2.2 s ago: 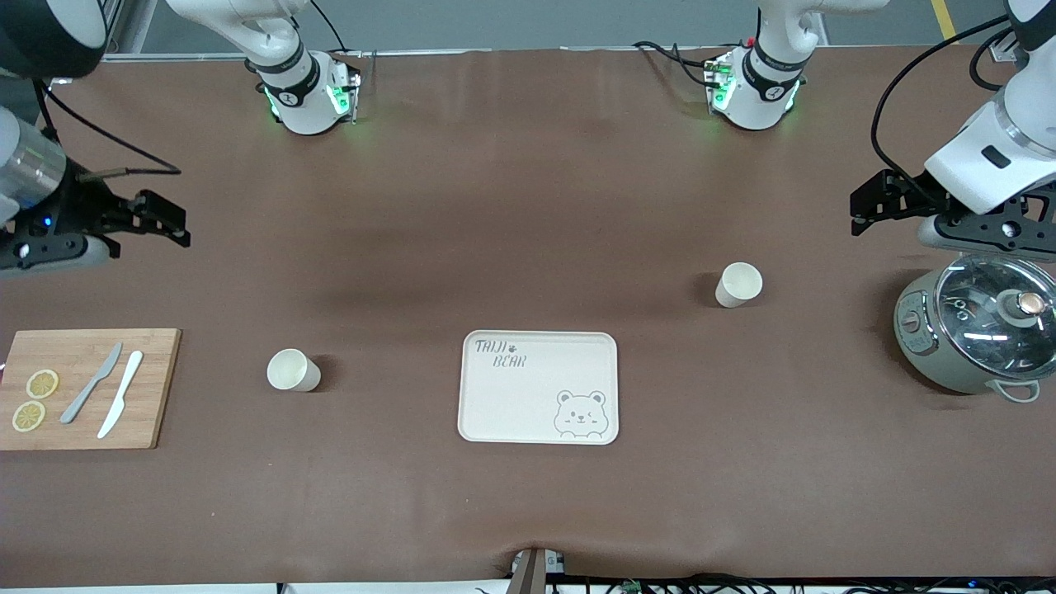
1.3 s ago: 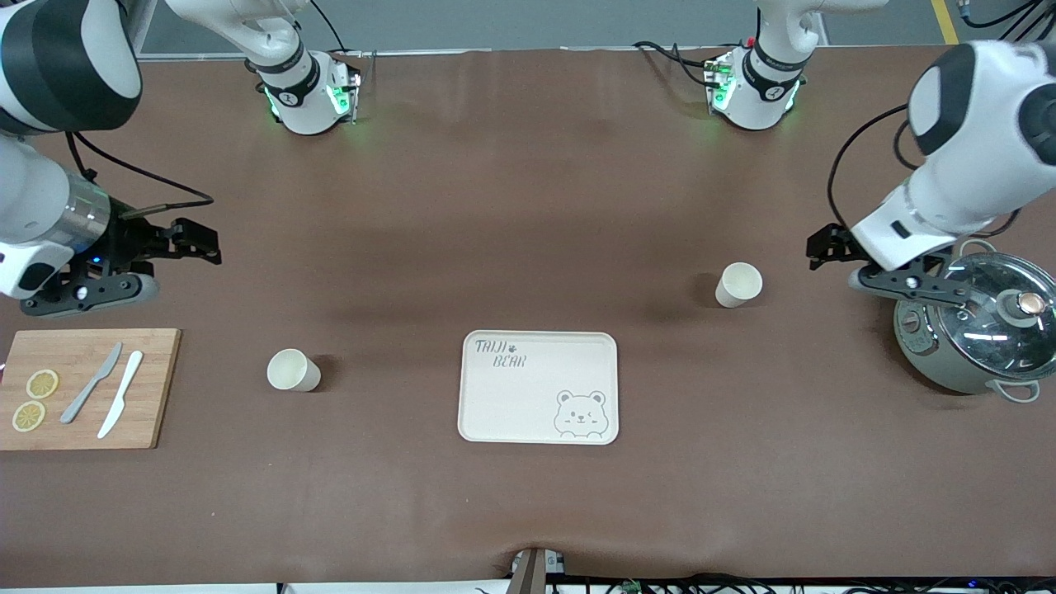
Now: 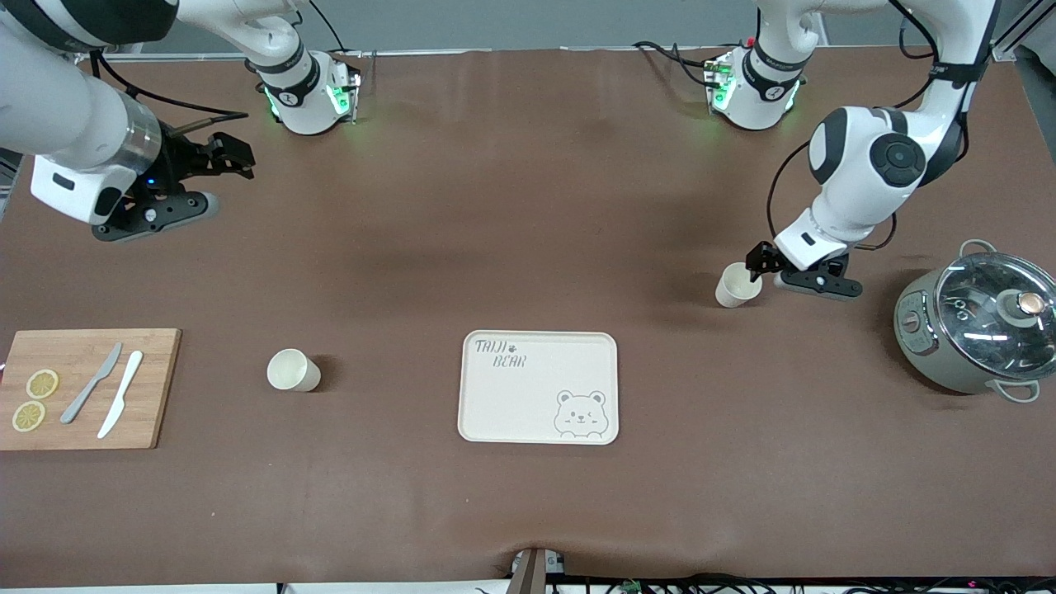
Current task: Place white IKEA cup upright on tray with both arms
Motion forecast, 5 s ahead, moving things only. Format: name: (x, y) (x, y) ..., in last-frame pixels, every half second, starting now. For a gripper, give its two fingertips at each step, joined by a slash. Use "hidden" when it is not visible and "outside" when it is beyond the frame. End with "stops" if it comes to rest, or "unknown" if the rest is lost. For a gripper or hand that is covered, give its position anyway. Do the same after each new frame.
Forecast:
white cup: (739, 284) (739, 284) (739, 284) (736, 284) (730, 292) (706, 314) (662, 336) (623, 345) (595, 348) (592, 356) (591, 364)
robot's left gripper: (754, 280)/(800, 289) (741, 287)/(785, 296) (736, 288)/(779, 297) (732, 290)/(753, 293) (742, 295)/(744, 296) (720, 321)/(722, 321) (671, 342)/(673, 342) (627, 348)/(629, 348) (605, 351)/(607, 351) (603, 363)/(605, 363) (605, 375)/(607, 375)
robot's right gripper: (188, 192)/(249, 173) (184, 252)/(244, 236) (161, 281)/(221, 270) (159, 313)/(219, 302) (185, 375)/(239, 363) (215, 396)/(264, 383) (209, 398)/(258, 385) (229, 392)/(274, 378) (238, 384)/(281, 371) (244, 383)/(287, 369) (253, 380)/(294, 366)

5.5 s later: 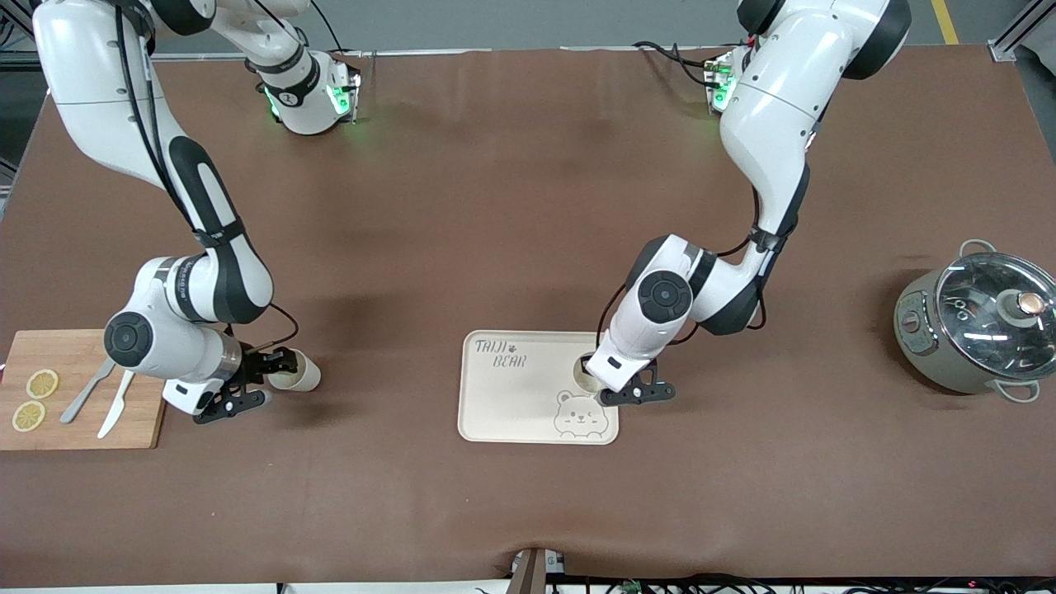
white cup: (294, 370) (295, 366) (307, 363) (326, 360) (384, 354) (446, 349) (459, 359) (471, 369) (485, 371) stops
robot's left gripper: (604, 377)/(606, 377) (604, 377)/(605, 377) (597, 380)/(613, 379) (592, 371)/(637, 364) (630, 339)/(682, 329) (760, 332)/(821, 330) (846, 298)/(914, 297) (911, 213)/(988, 215) (915, 180)/(993, 184) (903, 190)/(978, 195) (892, 211)/(964, 218)
robot's right gripper: (262, 379)/(293, 368) (280, 375)/(284, 373) (282, 375)/(284, 375) (303, 367)/(305, 367) (391, 346)/(393, 347) (439, 344)/(440, 345) (456, 357)/(457, 358) (460, 367)/(462, 368) (474, 368)/(475, 368) (481, 366)/(483, 367) (475, 365)/(486, 370)

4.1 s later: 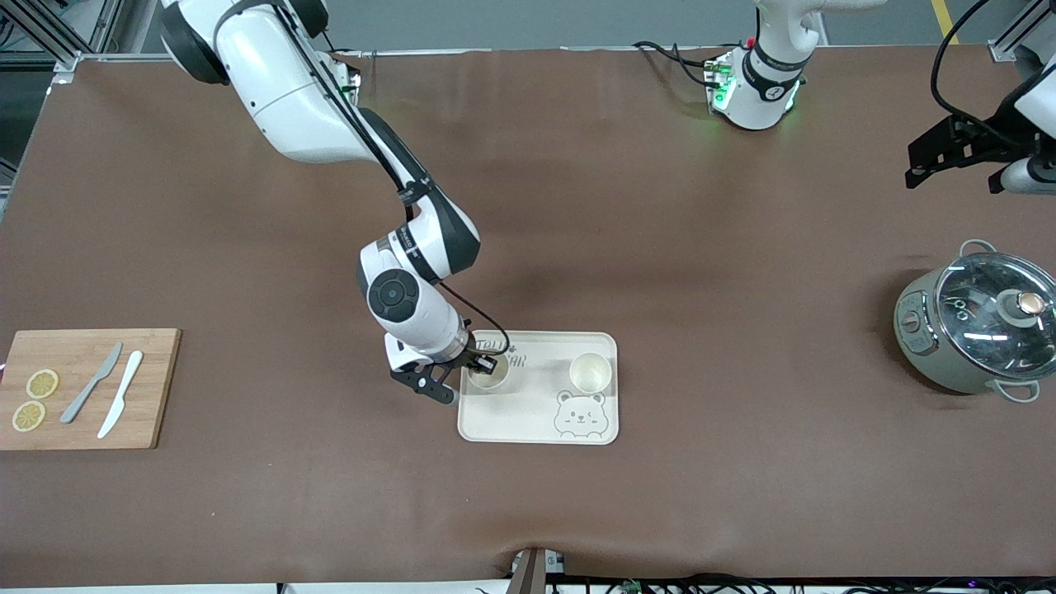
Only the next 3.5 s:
robot's left gripper: (910, 183)/(986, 188) (902, 191)/(977, 196) (891, 211)/(964, 220) stops
robot's right gripper: (478, 367)/(480, 368) (481, 366)/(482, 367) (471, 363)/(489, 371) (457, 361)/(496, 378) (413, 316)/(460, 333) (246, 200)/(308, 207) (94, 193)/(155, 193) (66, 198)/(131, 200)

